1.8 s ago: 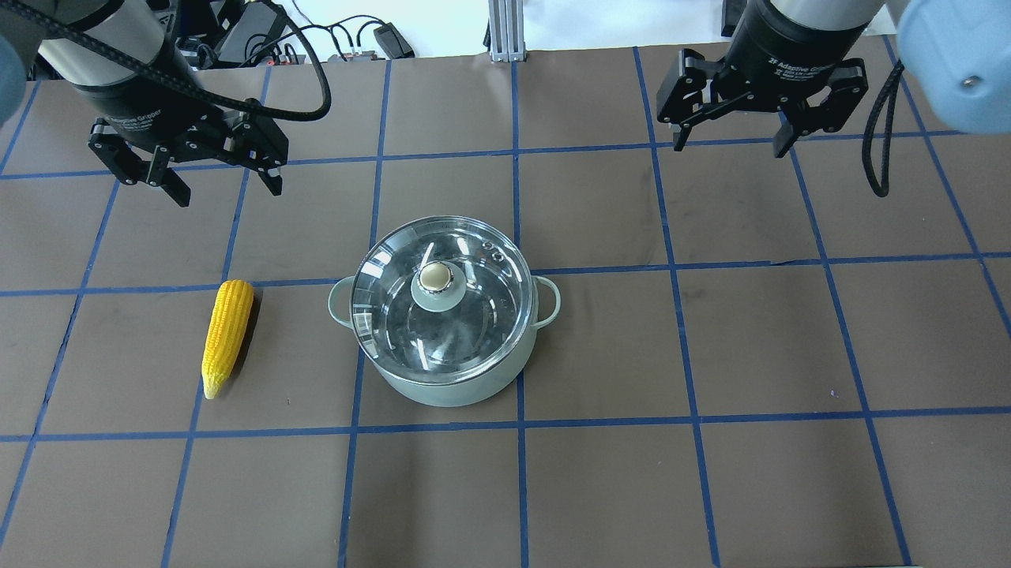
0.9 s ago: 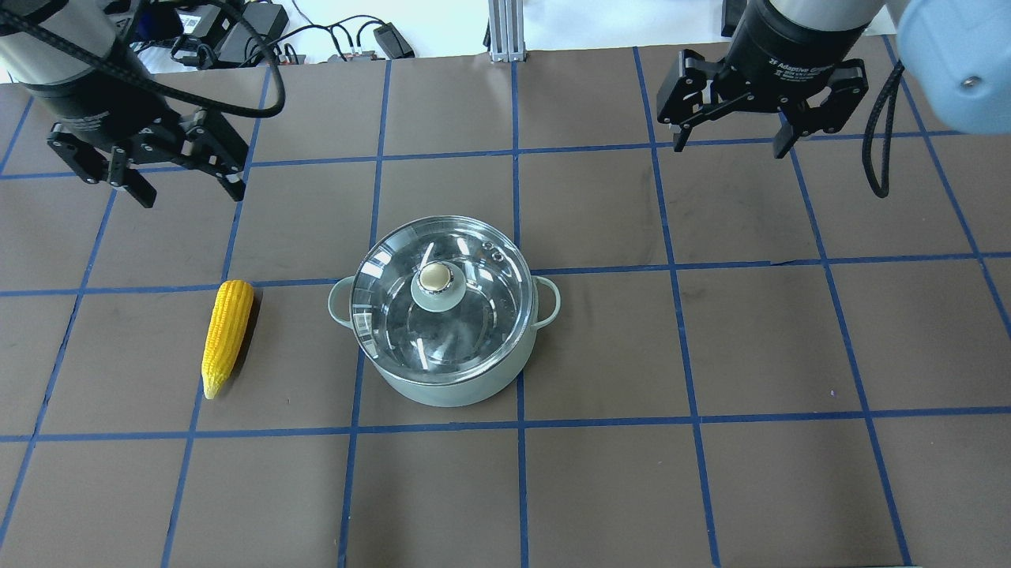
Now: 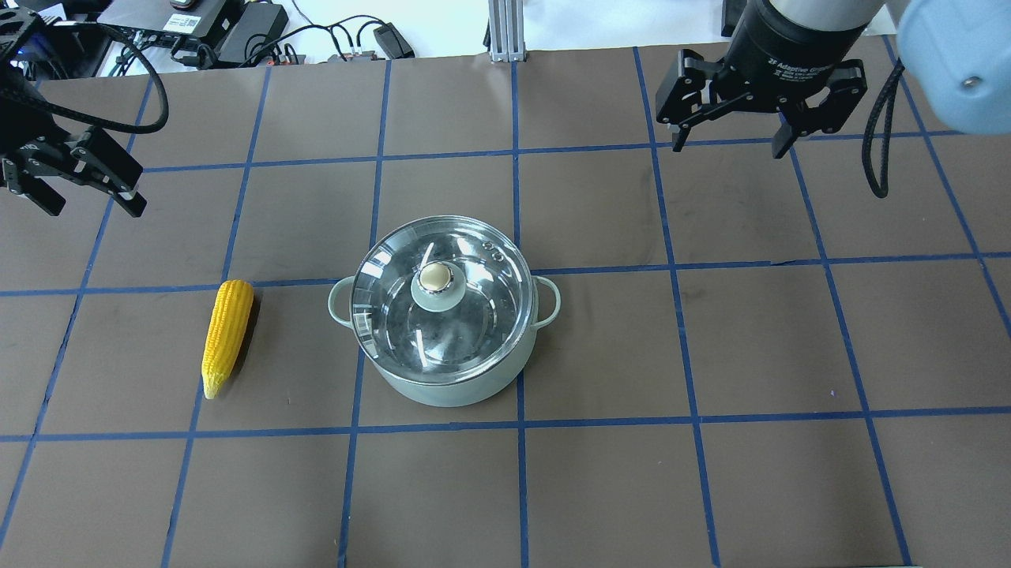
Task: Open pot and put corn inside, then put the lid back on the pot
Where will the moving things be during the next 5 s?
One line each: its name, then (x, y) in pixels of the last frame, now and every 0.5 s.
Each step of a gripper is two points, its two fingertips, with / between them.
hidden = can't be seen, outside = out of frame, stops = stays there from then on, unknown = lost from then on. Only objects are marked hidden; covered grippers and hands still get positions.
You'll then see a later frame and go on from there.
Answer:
yellow corn cob: (226, 336) (226, 336) (226, 336) (226, 336) (226, 336) (226, 336) (226, 336) (226, 336) (226, 336) (195, 333) (165, 324)
robot's left gripper: (64, 216)/(135, 217) (73, 241)/(134, 243) (120, 273)/(174, 275) (147, 290)/(197, 291) (173, 299)/(219, 296) (190, 306)/(234, 302) (204, 311)/(245, 306) (212, 313)/(251, 307) (224, 320)/(248, 316) (198, 320)/(222, 317) (160, 293)/(183, 292)
robot's right gripper: (680, 142)/(774, 149) (681, 142)/(775, 149) (681, 143)/(775, 150) (681, 144)/(775, 151) (681, 145)/(775, 152) (628, 148)/(715, 156) (450, 188)/(521, 200) (412, 226)/(479, 235) (414, 253)/(479, 258) (424, 269)/(480, 273) (423, 272)/(474, 277)

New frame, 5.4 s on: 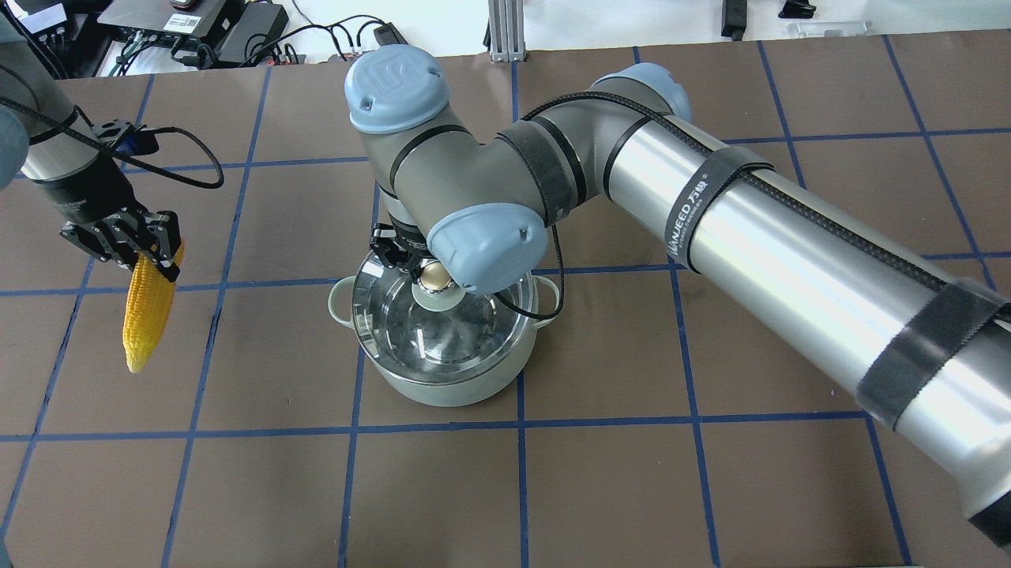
yellow corn cob: (150, 303) (172, 271) (192, 269) (193, 268) (223, 267) (292, 275) (402, 294) (428, 297) (435, 302) (440, 305) (446, 308)
glass pot lid with knob: (442, 298) (445, 299) (448, 293) (453, 284) (549, 245) (647, 218) (708, 228) stops
robot's left gripper: (149, 260)/(174, 259) (172, 240)/(198, 239) (191, 238)/(217, 237) (192, 238)/(218, 236) (221, 236)/(248, 233) (327, 250)/(355, 247) (391, 267)/(418, 263) (420, 269)/(445, 266) (426, 277)/(450, 274) (426, 276)/(452, 273) (398, 265)/(461, 257)
robot's right gripper: (425, 275)/(472, 279) (430, 277)/(469, 281) (431, 273)/(467, 276) (451, 250)/(489, 254) (561, 195)/(605, 199) (679, 187)/(731, 189) (689, 196)/(741, 198) (690, 201)/(742, 202) stops

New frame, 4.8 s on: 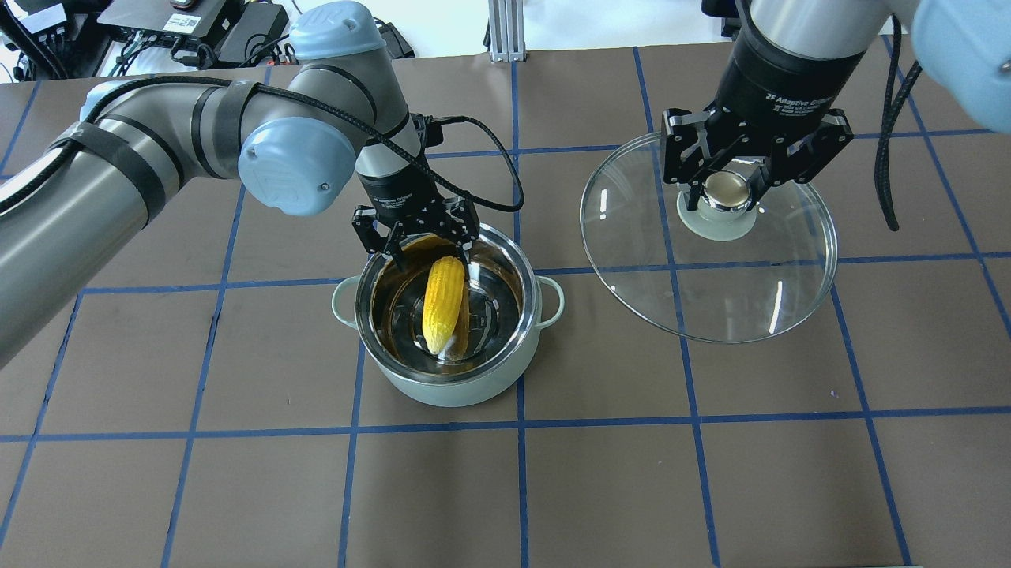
glass pot lid with knob: (709, 235) (709, 235) (707, 235) (652, 236) (491, 268) (445, 282) (445, 288) (445, 295) stops
robot's left gripper: (411, 268)/(461, 262) (376, 260)/(441, 255) (305, 229)/(376, 227) (225, 209)/(301, 210) (177, 193)/(255, 199) (168, 188)/(247, 193) (162, 177)/(243, 184) stops
robot's right gripper: (690, 204)/(742, 205) (690, 204)/(742, 205) (689, 204)/(741, 205) (641, 205)/(691, 205) (478, 236)/(519, 237) (430, 252)/(468, 254) (431, 264)/(468, 265) (432, 275)/(469, 276) stops

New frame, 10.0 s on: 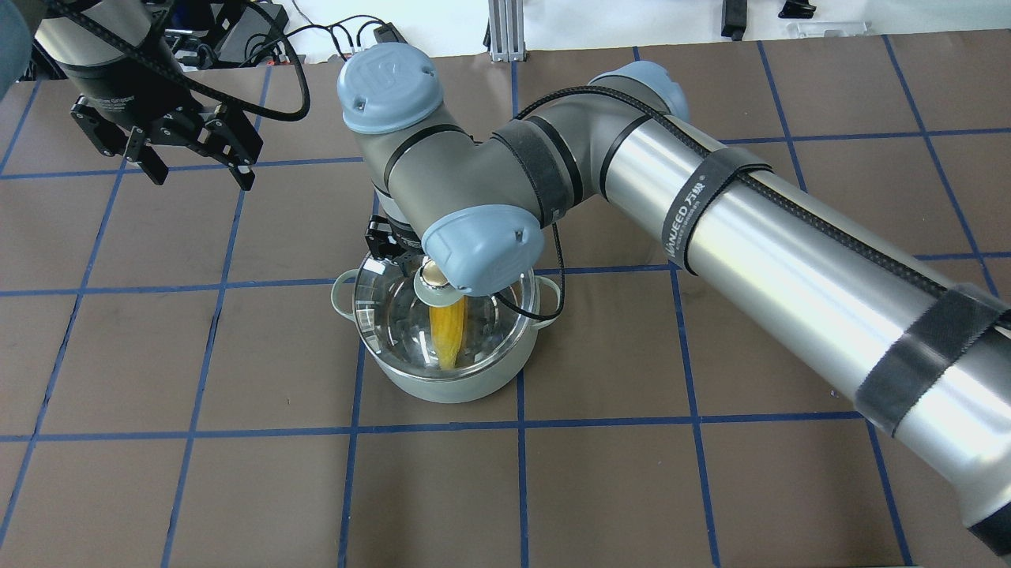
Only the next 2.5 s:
robot's right gripper: (415, 263)/(479, 272) (464, 225)/(539, 234) (614, 180)/(702, 186) (649, 182)/(739, 185) stops

